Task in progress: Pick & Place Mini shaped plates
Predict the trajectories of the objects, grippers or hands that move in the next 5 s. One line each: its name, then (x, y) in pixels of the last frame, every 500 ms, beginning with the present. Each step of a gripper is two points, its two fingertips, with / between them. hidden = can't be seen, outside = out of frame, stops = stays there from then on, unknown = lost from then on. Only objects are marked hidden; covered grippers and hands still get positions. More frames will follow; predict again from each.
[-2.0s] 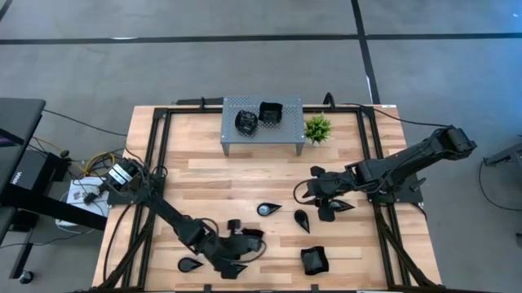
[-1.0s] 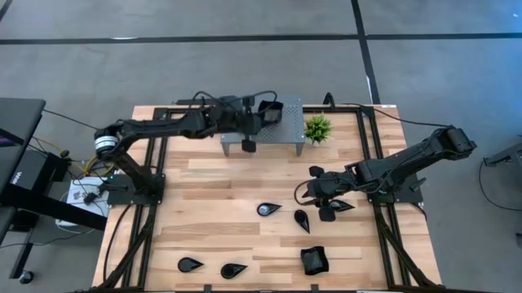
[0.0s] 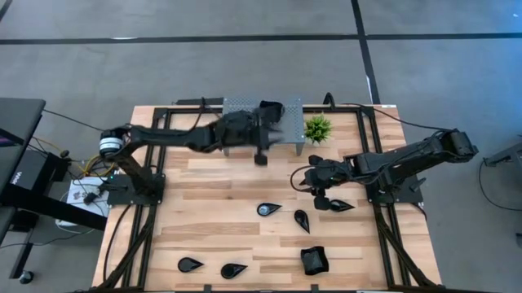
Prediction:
black square dish: (314, 260) (314, 260) (314, 260) (314, 260) (314, 260) (315, 261) (316, 261) (315, 258) (314, 257) (307, 250) (285, 212)
robot's left gripper: (284, 132)/(284, 138) (282, 212)/(280, 218) (265, 218)/(263, 223) (259, 208)/(257, 214) (261, 207)/(260, 212) (261, 207)/(260, 212) (262, 207)/(260, 212) (262, 207)/(260, 212) (262, 207)/(260, 212) (261, 207)/(260, 213) (246, 200)/(244, 207)
robot's right gripper: (300, 190)/(299, 185) (300, 195)/(300, 190) (306, 231)/(305, 226) (316, 275)/(315, 271) (318, 277)/(318, 273) (318, 275)/(318, 271) (319, 273)/(319, 269) (319, 274)/(319, 270) (317, 271)/(316, 268) (312, 266)/(312, 266) (284, 222)/(284, 222)

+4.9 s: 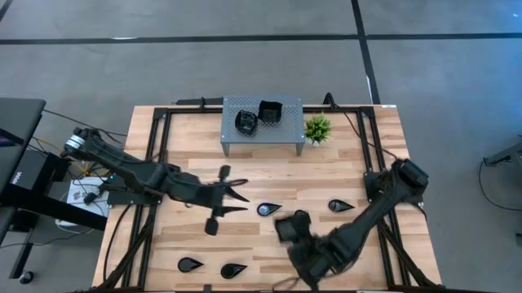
black square dish: (288, 230) (274, 142) (271, 110) stops
black teardrop dish: (340, 206) (340, 206) (340, 206) (340, 206) (340, 206) (340, 206) hidden (340, 206) (340, 206) (335, 201) (315, 154)
robot's right gripper: (293, 240)/(293, 240) (270, 148)/(270, 148) (272, 111)/(272, 111) (271, 115)/(272, 111) (278, 146)/(278, 139) (312, 203)/(311, 196) (326, 218)/(326, 212) (337, 218)/(338, 211) (339, 209)/(340, 204) (338, 207)/(338, 206) (308, 159)/(308, 159)

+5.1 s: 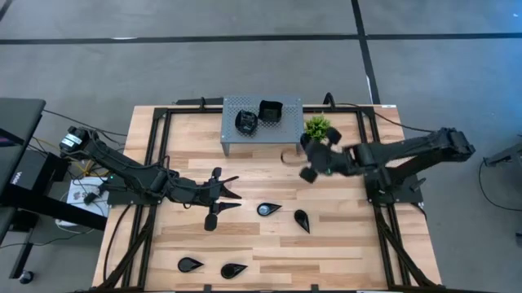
black teardrop dish: (310, 142) (300, 118) (291, 118) stops
black teardrop dish: (268, 209) (268, 209) (268, 209) (268, 209) (268, 209) (268, 209) (268, 209) (268, 209) (269, 208) (276, 198) (285, 182)
robot's right gripper: (304, 148)/(304, 148) (294, 124)/(294, 124) (286, 124)/(286, 123) (288, 128)/(290, 124) (298, 181)/(298, 177) (280, 225)/(279, 221) (268, 218)/(267, 214) (270, 217)/(269, 213) (271, 213)/(270, 209) (271, 206)/(271, 206) (286, 188)/(286, 188)

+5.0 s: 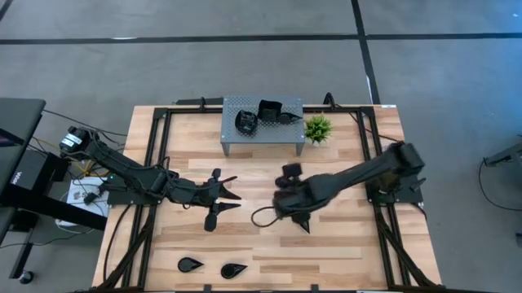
black teardrop dish: (285, 182) (294, 131) (290, 116) stops
black teardrop dish: (302, 221) (302, 221) (302, 221) (302, 221) (302, 221) (302, 221) (302, 221) (302, 221) (300, 190) (297, 152) (290, 117)
robot's right gripper: (286, 188)/(286, 188) (294, 133)/(294, 133) (291, 123)/(291, 123) (288, 122)/(288, 121) (293, 141)/(293, 136) (305, 212)/(305, 207) (299, 230)/(300, 226) (298, 224)/(299, 220) (305, 216)/(305, 216) (297, 158)/(297, 157) (290, 124)/(290, 124)

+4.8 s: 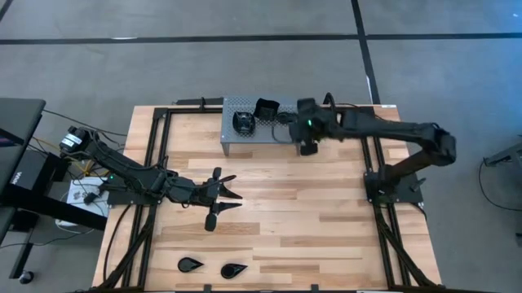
robot's left gripper: (242, 199)/(242, 205) (242, 199)/(242, 205) (242, 199)/(242, 205) (242, 204)/(241, 209) (253, 245)/(252, 250) (233, 266)/(232, 271) (231, 266)/(231, 272) (228, 258)/(227, 263) stops
robot's right gripper: (292, 127)/(292, 127) (286, 123)/(286, 122) (286, 124)/(286, 121) (297, 170)/(297, 166) (311, 212)/(310, 207) (305, 220)/(304, 215) (298, 221)/(298, 216) (292, 219)/(291, 215) (275, 219)/(275, 215) (273, 226)/(271, 222) (272, 239)/(270, 235)

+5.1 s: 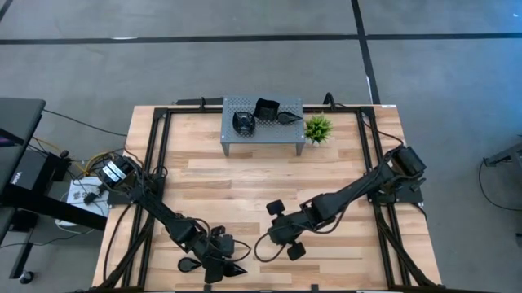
black teardrop dish: (233, 270) (233, 270) (245, 256) (260, 238) (272, 222) (272, 220) (272, 218) (272, 216) (272, 215) (280, 211) (283, 212)
robot's left gripper: (230, 258)/(230, 264) (232, 260)/(232, 265) (241, 249)/(241, 249) (260, 224)/(260, 224) (264, 219)/(264, 220) (265, 217)/(265, 217) (267, 215)/(267, 215) (267, 213)/(267, 213) (268, 209)/(269, 212) (268, 207)/(268, 210) (269, 199)/(270, 202)
robot's right gripper: (271, 239)/(269, 235) (268, 239)/(266, 235) (267, 243)/(265, 238) (267, 246)/(265, 242) (267, 239)/(263, 230) (269, 232)/(266, 226) (269, 225)/(267, 220) (268, 225)/(268, 224) (269, 224)/(269, 224) (282, 218)/(282, 218) (286, 217)/(286, 217)

